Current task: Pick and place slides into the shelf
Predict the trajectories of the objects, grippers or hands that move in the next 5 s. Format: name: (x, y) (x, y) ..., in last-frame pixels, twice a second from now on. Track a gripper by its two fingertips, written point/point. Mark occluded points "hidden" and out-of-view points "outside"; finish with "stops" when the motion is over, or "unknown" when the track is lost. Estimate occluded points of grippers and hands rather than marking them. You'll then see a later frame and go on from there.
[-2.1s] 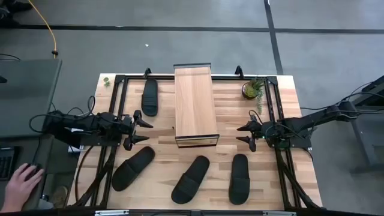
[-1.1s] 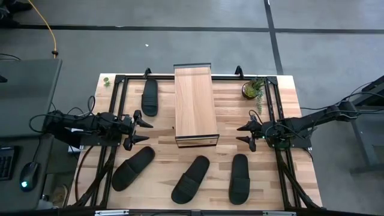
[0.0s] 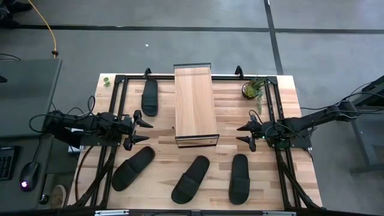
robot's left gripper: (153, 128)/(150, 138) (153, 128)/(150, 138) (153, 128)/(150, 138) (153, 128)/(150, 138) (153, 128)/(150, 138) (153, 128)/(150, 138) (153, 128)/(150, 138) (153, 128)/(150, 138) (153, 126)/(151, 137) (152, 122)/(151, 132) (151, 114)/(152, 124)
robot's right gripper: (236, 137)/(236, 130) (236, 137)/(236, 130) (236, 137)/(236, 130) (236, 137)/(236, 130) (236, 137)/(236, 130) (236, 137)/(236, 130) (236, 137)/(236, 130) (236, 137)/(236, 129) (234, 133)/(236, 126) (233, 128)/(235, 120) (233, 127)/(235, 119)

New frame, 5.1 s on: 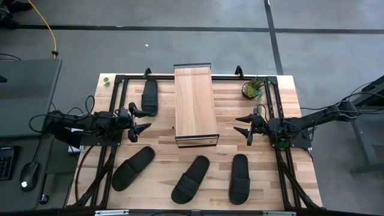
black slide sandal: (239, 179) (239, 179) (239, 179) (239, 179) (239, 179) (239, 179) (239, 179) (239, 179) (239, 179) (233, 175) (225, 169)
robot's right gripper: (233, 127)/(235, 119) (233, 128)/(235, 121) (234, 138)/(235, 132) (238, 150)/(237, 145) (244, 158)/(242, 155) (245, 166)/(243, 159) (246, 179)/(244, 172) (243, 185)/(242, 177) (241, 190)/(240, 184) (238, 186)/(238, 186) (225, 177)/(225, 177)

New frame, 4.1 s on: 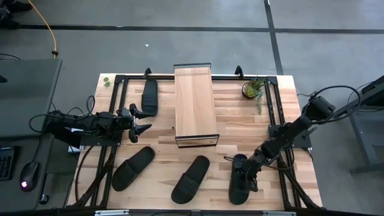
black slide sandal: (239, 179) (231, 173) (223, 167) (215, 146) (207, 121) (202, 106) (202, 104) (201, 103) (200, 103) (198, 103) (197, 104)
robot's left gripper: (152, 116)/(153, 125) (152, 116)/(153, 125) (152, 116)/(153, 125) (153, 116)/(153, 125) (151, 113)/(151, 123) (150, 107)/(149, 116) (169, 107)/(171, 116) (181, 112)/(184, 121) (181, 111)/(184, 120) (182, 111)/(185, 120) (183, 114)/(184, 117)
robot's right gripper: (240, 189)/(240, 185) (235, 184)/(235, 184) (223, 176)/(223, 176) (211, 169)/(211, 169) (198, 136)/(198, 136) (196, 113)/(196, 113) (196, 114)/(196, 114) (196, 114)/(196, 114) (194, 115)/(194, 115) (190, 117)/(190, 117) (190, 116)/(190, 116)

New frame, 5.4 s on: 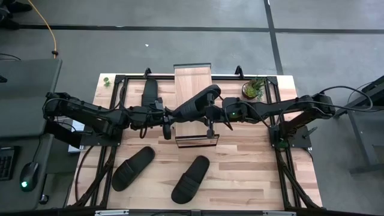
black slide sandal: (196, 104) (195, 106) (190, 108) (186, 109) (184, 109) (182, 116) (182, 119) (184, 114) (191, 103) (194, 111) (197, 118)
robot's left gripper: (183, 115)/(183, 116) (182, 116)/(183, 117) (174, 115)/(174, 116) (169, 116)/(170, 117) (167, 115)/(167, 116) (166, 122)/(165, 123) (165, 124)/(165, 124) (166, 121)/(164, 126) (159, 107)/(156, 118) (152, 102)/(150, 113) (153, 102)/(150, 114)
robot's right gripper: (191, 117)/(191, 116) (192, 118)/(192, 111) (197, 114)/(198, 106) (202, 112)/(203, 106) (207, 111)/(208, 105) (207, 112)/(207, 106) (207, 114)/(207, 112) (208, 112)/(209, 111) (216, 108)/(216, 107) (222, 113)/(223, 111) (222, 117)/(222, 116)

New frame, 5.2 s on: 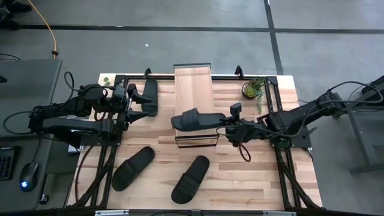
black slide sandal: (198, 121) (198, 121) (197, 120) (197, 120) (196, 122) (196, 124) (196, 125) (196, 125) stops
robot's right gripper: (220, 122)/(220, 120) (220, 118)/(220, 116) (218, 121)/(218, 120) (218, 122)/(218, 121) (216, 125)/(217, 124) (217, 127)/(217, 126) (217, 128)/(217, 127) (216, 129)/(216, 127) (216, 132)/(215, 129) (216, 134)/(216, 128) (219, 131)/(220, 125)

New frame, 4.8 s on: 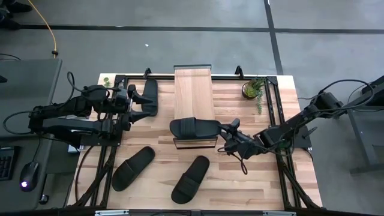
robot's left gripper: (153, 102)/(152, 114) (153, 103)/(152, 114) (151, 97)/(153, 107) (150, 98)/(153, 108) (151, 99)/(155, 109) (152, 99)/(155, 109) (151, 106)/(154, 116) (144, 96)/(150, 105) (142, 85)/(148, 93) (147, 88)/(152, 93) (149, 95)/(154, 98)
robot's right gripper: (218, 132)/(218, 126) (220, 132)/(221, 126) (221, 139)/(223, 131) (218, 158)/(218, 149) (217, 172)/(215, 163) (211, 177)/(209, 168) (206, 176)/(203, 167) (206, 174)/(203, 165) (207, 175)/(204, 165) (208, 177)/(205, 167) (209, 178)/(206, 168)

